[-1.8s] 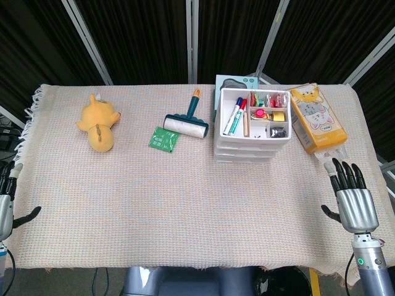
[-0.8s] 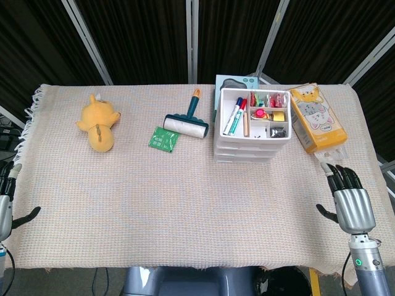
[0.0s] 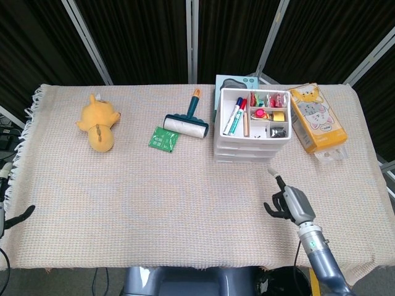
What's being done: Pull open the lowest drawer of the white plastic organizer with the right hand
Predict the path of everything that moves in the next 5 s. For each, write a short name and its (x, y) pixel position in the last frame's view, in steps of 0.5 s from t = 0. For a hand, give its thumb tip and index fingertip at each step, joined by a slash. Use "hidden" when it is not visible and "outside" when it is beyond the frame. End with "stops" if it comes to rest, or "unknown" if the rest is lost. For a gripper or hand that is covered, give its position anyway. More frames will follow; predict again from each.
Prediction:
clear plastic drawer: (242, 146) (242, 146) (242, 146) (242, 146) (242, 146) (242, 146) (242, 146) (242, 145) (241, 147) (239, 151) (239, 154)
left hand: (34, 207)/(10, 163) (35, 206)/(11, 162) (35, 206)/(11, 163) (36, 206)/(12, 163) (36, 206)/(13, 163) (37, 206)/(14, 163) (38, 206)/(15, 163) (38, 207)/(15, 163) (39, 207)/(17, 163) (40, 207)/(19, 164) (41, 208)/(20, 165)
right hand: (265, 203)/(269, 169) (240, 195)/(245, 171) (231, 186)/(236, 169) (232, 179)/(236, 166) (234, 173)/(236, 164) (236, 170)/(236, 162) (236, 167)/(237, 161) (236, 165)/(237, 161) (236, 166)/(235, 162) (234, 171)/(233, 167) (233, 179)/(234, 171)

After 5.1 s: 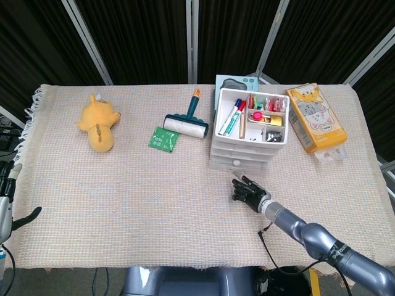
clear plastic drawer: (239, 154) (239, 154) (239, 154) (239, 154) (238, 156) (236, 164) (234, 173) (232, 179) stops
small white box: hidden hidden hidden hidden hidden (226, 162) (224, 170) (222, 176) stops
right hand: (233, 180)/(234, 172) (229, 188)/(231, 173) (236, 185)/(241, 168) (244, 179)/(251, 165) (245, 182)/(249, 170) (240, 193)/(241, 180) (238, 203)/(236, 190) (236, 212)/(235, 194) (231, 218)/(234, 190) (230, 213)/(234, 179) (235, 195)/(236, 165)

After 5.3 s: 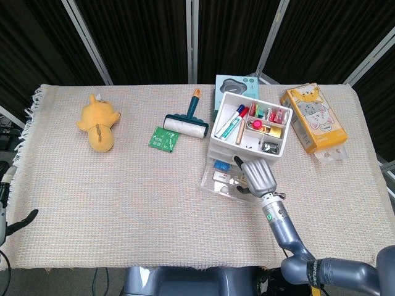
left hand: (37, 210)/(14, 167) (39, 211)/(16, 167) (39, 210)/(17, 167) (39, 210)/(18, 166) (40, 210)/(19, 166) (40, 211)/(19, 167) (41, 212)/(20, 168) stops
right hand: (238, 187)/(233, 160) (234, 190)/(222, 168) (233, 190)/(219, 172) (231, 187)/(218, 173) (229, 187)/(215, 175) (228, 187)/(214, 175) (227, 186)/(214, 175) (227, 186)/(217, 177) (229, 186)/(219, 178) (231, 188)/(221, 179) (230, 190)/(218, 177)

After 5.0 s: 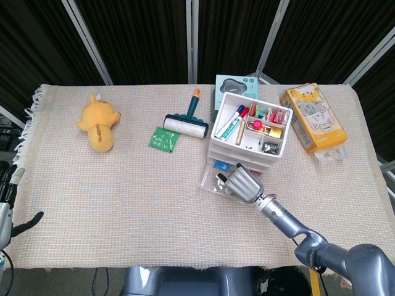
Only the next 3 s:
small white box: hidden hidden (223, 182) (226, 181) (232, 178) (249, 178) (266, 179)
right hand: (230, 190)/(218, 177) (227, 190)/(215, 180) (225, 188)/(215, 181) (227, 187)/(219, 180) (234, 185)/(227, 177) (251, 184)/(243, 177) (268, 186)/(260, 178)

